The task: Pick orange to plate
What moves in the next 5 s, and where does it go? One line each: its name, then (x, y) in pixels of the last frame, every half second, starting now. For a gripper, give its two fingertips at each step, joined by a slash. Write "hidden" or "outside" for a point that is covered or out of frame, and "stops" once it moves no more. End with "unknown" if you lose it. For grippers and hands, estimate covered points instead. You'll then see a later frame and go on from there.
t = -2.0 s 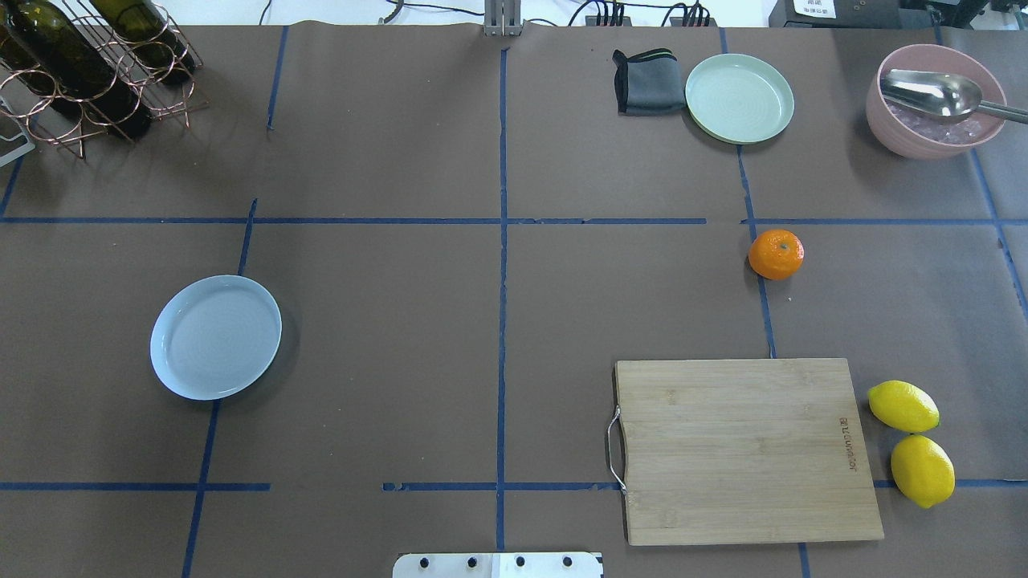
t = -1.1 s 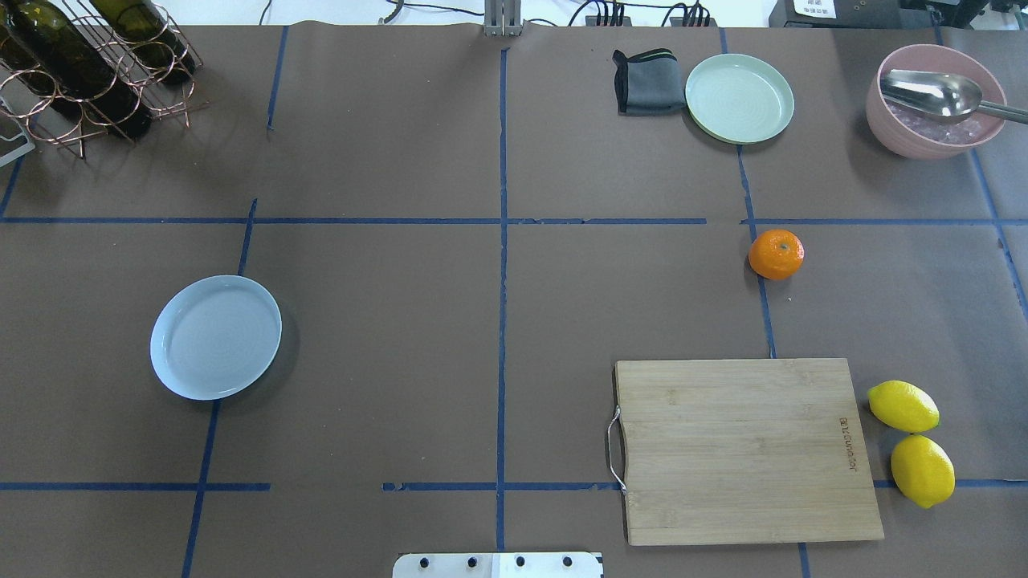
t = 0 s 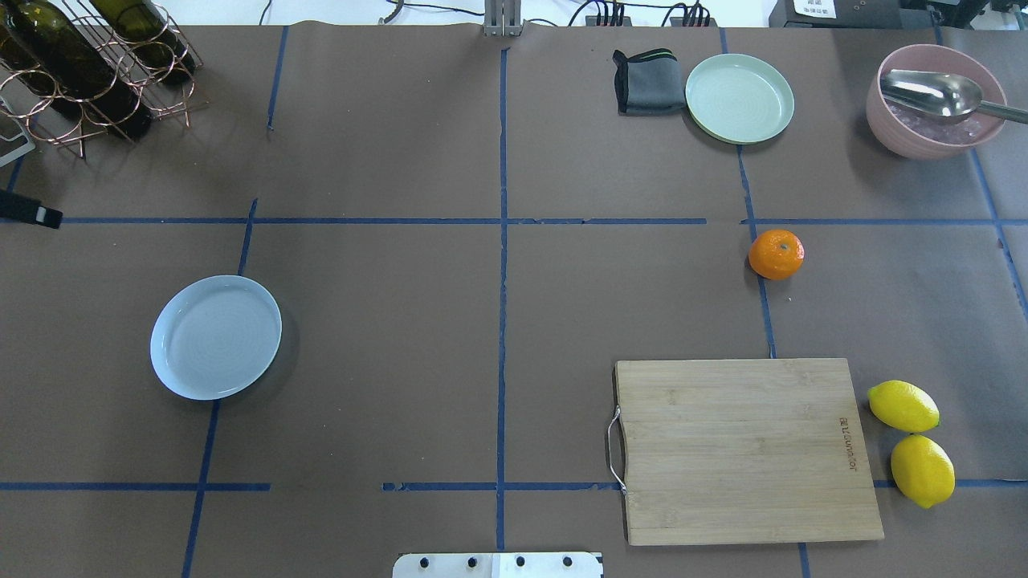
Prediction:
light blue plate: (215, 337) (215, 337) (215, 337) (222, 335) (235, 332) (302, 292) (433, 242) (466, 238) (478, 243) (490, 249) (490, 249)
robot's left gripper: (16, 214)/(66, 224) (108, 315)/(160, 312) (146, 345)/(187, 340) (160, 344)/(190, 341) (180, 338)/(181, 338) (242, 301)/(243, 301) (379, 248)/(381, 247) (432, 263)/(440, 260) (397, 262)/(448, 250) (238, 177)/(298, 187) outside/(36, 146)

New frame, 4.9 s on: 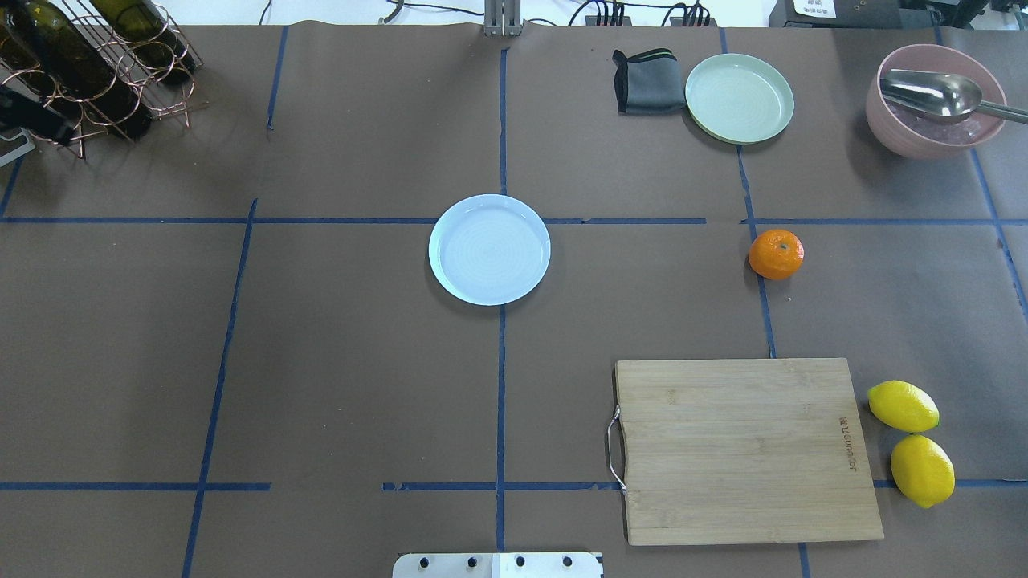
orange: (776, 254) (776, 254) (776, 254) (776, 254) (776, 254) (776, 254) (775, 254) (769, 254) (739, 246) (624, 235) (507, 246)
robot's left gripper: (25, 122)/(85, 148) outside outside stops
robot's right gripper: outside (968, 202)/(1026, 190) (887, 189)/(945, 171) (793, 201)/(849, 185) (754, 223)/(808, 210) (751, 241)/(804, 227) (748, 256)/(801, 241) (742, 265)/(789, 251) (696, 247)/(739, 236) (537, 231)/(585, 228) (475, 247)/(522, 246)

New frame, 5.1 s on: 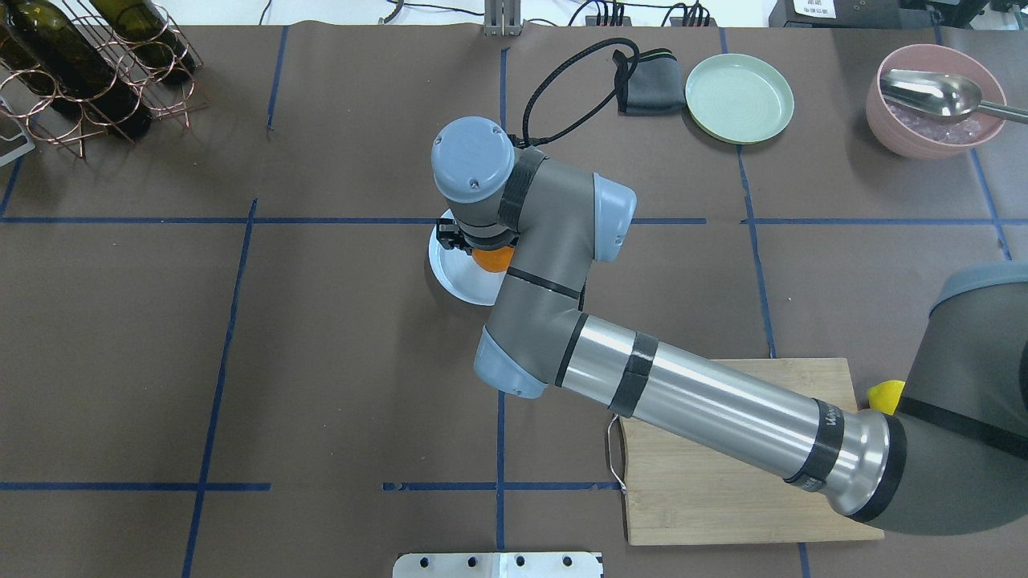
robot's right gripper: (474, 248)/(521, 247) (470, 250)/(515, 250) (464, 236)/(521, 236) (528, 159)/(592, 154) (811, 127)/(875, 106) outside outside outside outside stops

